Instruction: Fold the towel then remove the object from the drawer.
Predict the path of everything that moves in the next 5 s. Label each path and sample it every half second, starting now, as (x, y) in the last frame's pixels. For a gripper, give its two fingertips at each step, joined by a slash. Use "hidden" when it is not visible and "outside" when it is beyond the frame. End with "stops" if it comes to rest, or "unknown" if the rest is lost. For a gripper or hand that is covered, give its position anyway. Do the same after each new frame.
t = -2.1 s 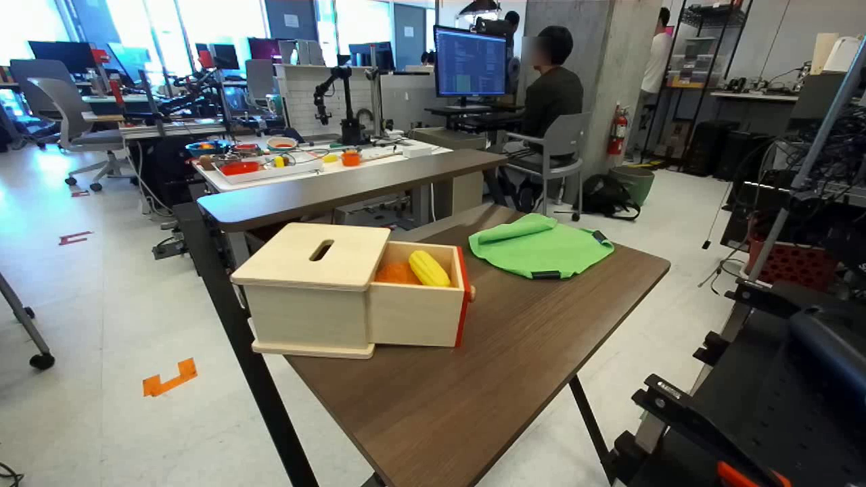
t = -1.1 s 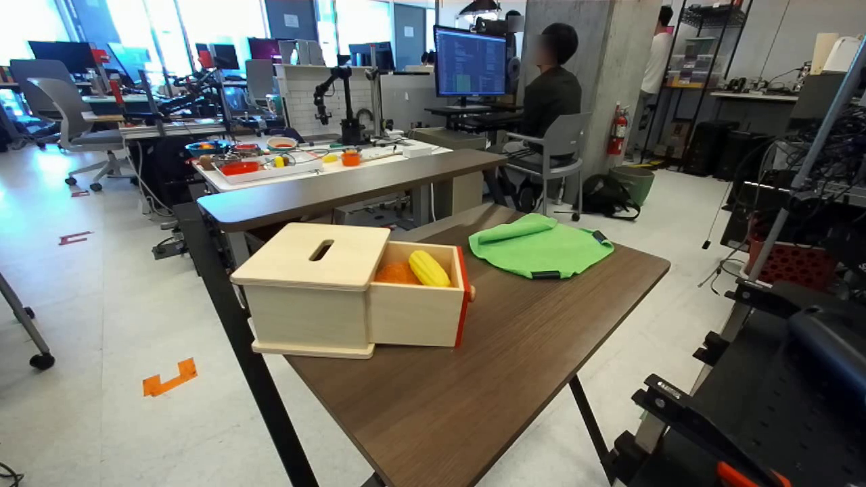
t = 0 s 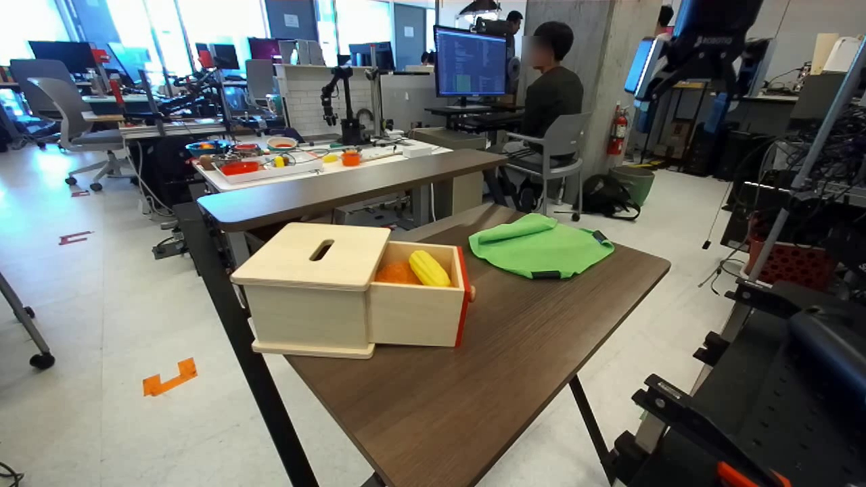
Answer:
gripper: (710, 130)/(646, 131) (657, 189)/(606, 191) (648, 229)/(602, 230) (633, 243)/(596, 243) (612, 240)/(601, 239) (599, 207)/(597, 207) (550, 185)/(549, 185) (510, 225)/(508, 225) (519, 254)/(507, 254) (533, 218)/(496, 213) (504, 179)/(455, 169)

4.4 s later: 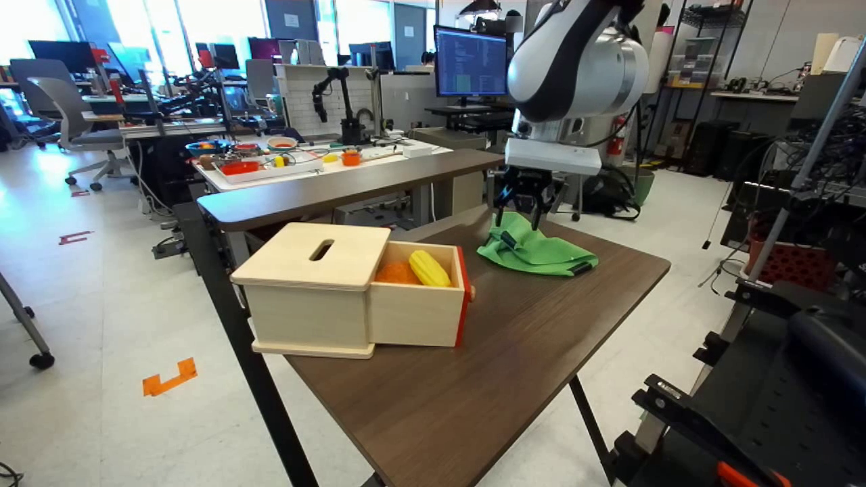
yellow toy corn: (429, 271) (429, 271) (429, 271) (429, 271) (429, 271) (429, 271) (429, 271) (429, 271) (428, 267) (433, 247) (468, 212)
gripper: (532, 229)/(500, 227) (516, 182)/(468, 172) (458, 199)/(402, 188) (452, 237)/(394, 235) (464, 252)/(410, 255) (463, 262)/(410, 267) (450, 254)/(396, 259) (439, 267)/(409, 274) (436, 273)/(422, 276) (434, 259)/(423, 262) (476, 203)/(465, 203)

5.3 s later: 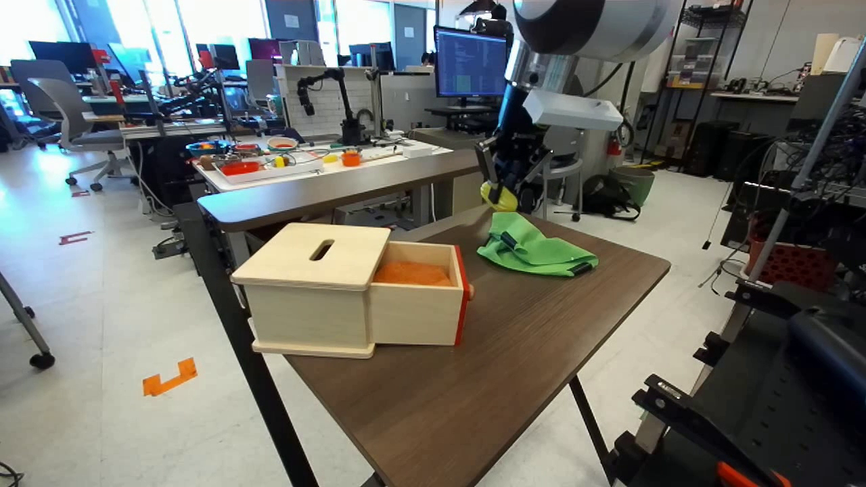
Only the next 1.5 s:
yellow toy corn: (498, 196) (508, 224) (517, 252) (524, 271)
gripper: (503, 201)/(493, 201) (519, 249)/(509, 250) (527, 270)/(511, 273) (541, 213)/(499, 215)

